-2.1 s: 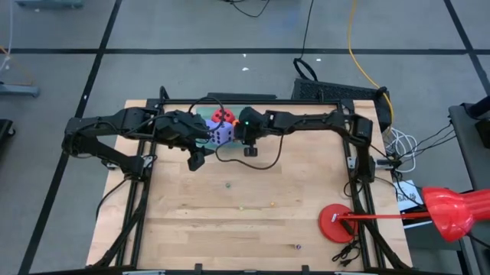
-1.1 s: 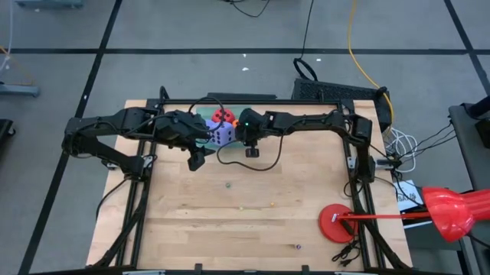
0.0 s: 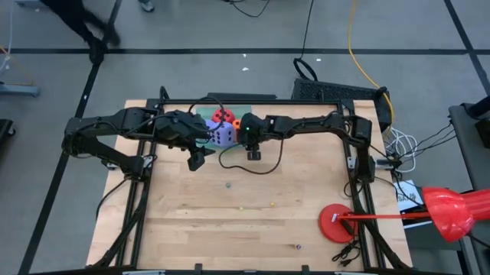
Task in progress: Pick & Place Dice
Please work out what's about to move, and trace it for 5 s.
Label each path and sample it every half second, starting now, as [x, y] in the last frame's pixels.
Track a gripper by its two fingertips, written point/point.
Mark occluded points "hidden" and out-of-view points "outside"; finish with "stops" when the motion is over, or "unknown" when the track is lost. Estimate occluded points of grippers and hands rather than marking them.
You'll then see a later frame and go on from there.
robot's left gripper: [212, 138]/[215, 151] [212, 138]/[215, 151] [212, 138]/[215, 151] [212, 138]/[215, 151] [212, 138]/[215, 151] [219, 135]/[222, 148] [230, 126]/[233, 139] [233, 120]/[236, 133] [234, 119]/[236, 132] [234, 125]/[236, 139] [234, 157]/[237, 170]
robot's right gripper: [242, 145]/[242, 138] [239, 139]/[240, 132] [236, 166]/[235, 159] [234, 179]/[232, 172] [249, 163]/[248, 156] [279, 161]/[278, 154] [291, 162]/[291, 155] stops

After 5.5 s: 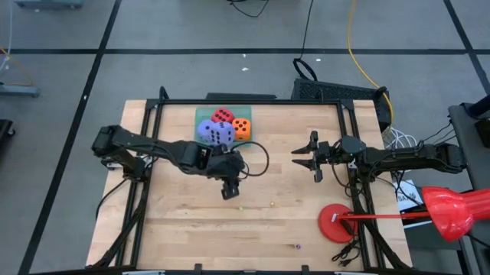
robot's left gripper: [237, 168]/[240, 181] [232, 179]/[236, 190] [224, 181]/[228, 191] [224, 180]/[228, 191] [225, 181]/[229, 191] [226, 181]/[230, 192] [227, 182]/[231, 192] [227, 181]/[231, 191] [228, 184]/[229, 187] [231, 183]/[232, 185] [241, 165]/[242, 167]

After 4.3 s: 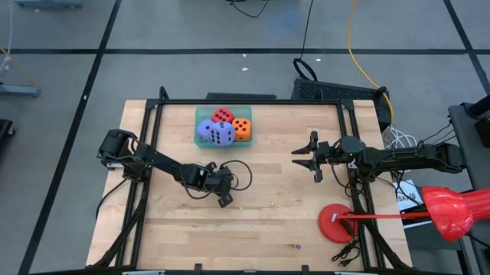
robot's left gripper: [229, 185]/[230, 187] [236, 174]/[237, 176] [243, 150]/[245, 151] [237, 136]/[239, 138] [239, 135]/[241, 137] [237, 132]/[241, 135] [236, 132]/[242, 136] [242, 145]/[247, 151] [236, 157]/[241, 161] [226, 159]/[232, 163] [224, 155]/[229, 159]

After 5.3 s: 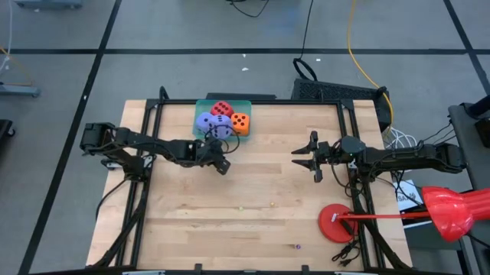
robot's left gripper: [220, 153]/[226, 158] [218, 155]/[224, 159] [218, 156]/[223, 161] [218, 156]/[224, 160] [218, 155]/[223, 160] [218, 156]/[224, 160] [219, 157]/[225, 161] [219, 159]/[224, 162] [223, 161]/[224, 161] [232, 155]/[233, 156] [229, 135]/[230, 135]

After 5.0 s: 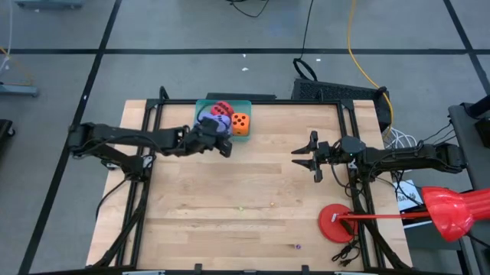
robot's left gripper: [229, 135]/[230, 135] [236, 121]/[237, 121] [241, 126]/[242, 127] [239, 126]/[240, 127] [244, 120]/[245, 121] [240, 126]/[241, 127] [240, 129]/[241, 131] [241, 130]/[242, 132] stops

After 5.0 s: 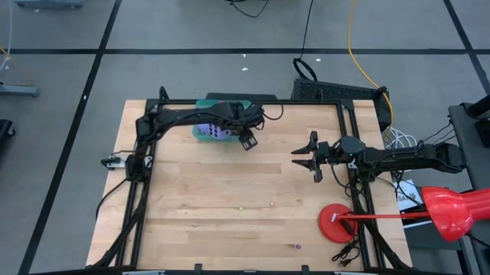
robot's left gripper: [242, 128]/[246, 134] [246, 131]/[250, 138] [250, 165]/[250, 174] [253, 187]/[252, 196] [255, 202]/[255, 213] [250, 220]/[252, 229] [241, 204]/[244, 213] [240, 211]/[243, 219] [240, 205]/[243, 212] stops

